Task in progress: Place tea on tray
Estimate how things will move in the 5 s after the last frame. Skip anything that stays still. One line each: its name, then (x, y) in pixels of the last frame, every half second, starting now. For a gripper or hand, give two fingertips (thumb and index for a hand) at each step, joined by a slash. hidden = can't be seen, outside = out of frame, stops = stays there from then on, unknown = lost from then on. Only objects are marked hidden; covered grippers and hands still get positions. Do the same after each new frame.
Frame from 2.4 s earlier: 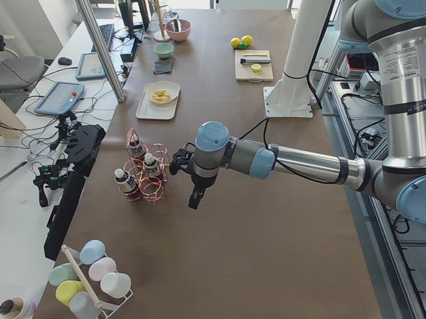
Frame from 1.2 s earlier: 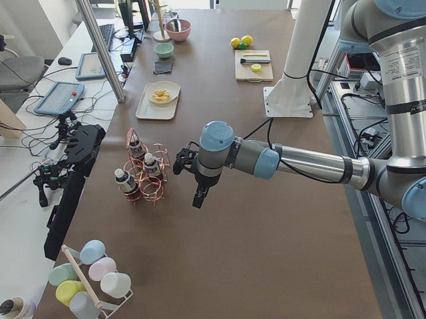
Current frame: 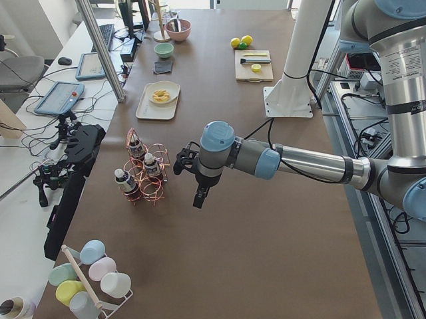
tea bottle with white cap: (154, 169) (154, 169) (154, 169) (154, 169) (154, 169) (153, 168) (153, 166) (169, 142) (188, 116) (206, 90) (215, 89)
hand on the left: outside outside outside outside (52, 53)/(57, 57) (57, 54)/(62, 58) (64, 57)/(69, 60) stops
hand on the right: outside outside outside outside outside outside (45, 41)/(50, 42) (62, 39)/(68, 38) (82, 36)/(88, 35) (101, 33)/(108, 31) (102, 34)/(109, 31)
robot's left gripper: (198, 205)/(207, 185) (199, 201)/(207, 180) (173, 171)/(181, 152) (145, 162)/(155, 147) (144, 165)/(153, 151) (149, 161)/(153, 155) (141, 150)/(144, 144) (144, 126)/(147, 119) (175, 96)/(177, 91) (203, 78)/(203, 74) (218, 76)/(218, 72)

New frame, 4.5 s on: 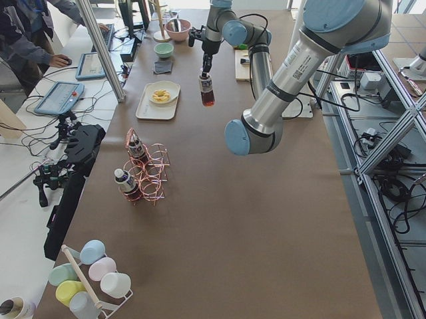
tea bottle with white cap: (207, 89) (215, 89) (224, 88) stops
robot's left gripper: (203, 78)/(203, 74) (219, 76)/(218, 72) (222, 78)/(222, 75) (223, 78)/(223, 70) (216, 80)/(217, 69) (200, 101)/(204, 89) (182, 122)/(190, 111) (174, 136)/(184, 123) stops
robot's right gripper: (221, 6)/(216, 1) (220, 6)/(215, 1) (221, 7)/(215, 2) (218, 7)/(212, 3) (213, 12)/(209, 9) (217, 28)/(215, 25) (230, 52)/(229, 48) (238, 70)/(237, 63) (229, 76)/(229, 70) (226, 77)/(226, 72) (224, 76)/(224, 73)

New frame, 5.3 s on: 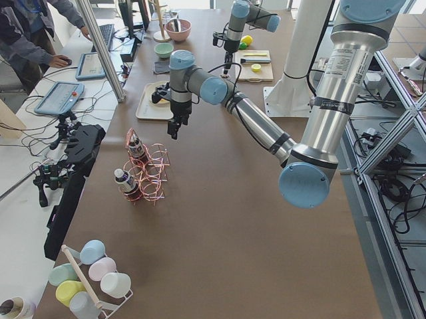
tea bottle with white cap: (226, 88) hidden hidden hidden (152, 96) stops
hand on the left: (65, 56)/(70, 60) (65, 56)/(70, 60) (65, 56)/(70, 60) (65, 56)/(70, 59) (65, 56)/(70, 59) (65, 56)/(70, 60) (64, 56)/(69, 59) (61, 55)/(66, 58) (21, 59)/(20, 64) outside outside
hand on the right: (85, 37)/(91, 41) (84, 38)/(91, 42) (79, 41)/(87, 45) (72, 45)/(81, 48) (65, 49)/(76, 52) (67, 49)/(77, 51) (79, 43)/(87, 44) (98, 34)/(106, 33) (99, 26)/(106, 25) outside outside
robot's left gripper: (175, 142)/(185, 129) (176, 147)/(186, 134) (177, 157)/(188, 143) (177, 160)/(187, 146) (177, 157)/(187, 143) (181, 157)/(189, 140) (189, 159)/(196, 141) (189, 164)/(196, 145) (193, 179)/(200, 160) (193, 202)/(201, 181) (192, 203)/(200, 182)
robot's right gripper: (219, 73)/(219, 70) (195, 69)/(195, 66) (163, 78)/(164, 74) (150, 83)/(152, 79) (147, 79)/(150, 72) (154, 55)/(158, 48) (180, 31)/(180, 23) (194, 10)/(190, 4) (204, 2)/outside stops

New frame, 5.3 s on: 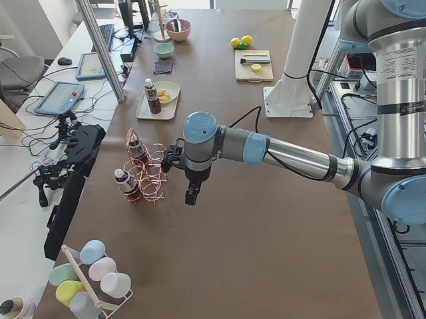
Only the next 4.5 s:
robot's left gripper: (193, 203)/(201, 182) (193, 205)/(201, 183) (193, 205)/(201, 183) (193, 205)/(201, 184) (193, 205)/(200, 183) (192, 204)/(200, 182) (202, 214)/(207, 192) (203, 223)/(208, 200) (201, 222)/(206, 198) (201, 220)/(205, 196)

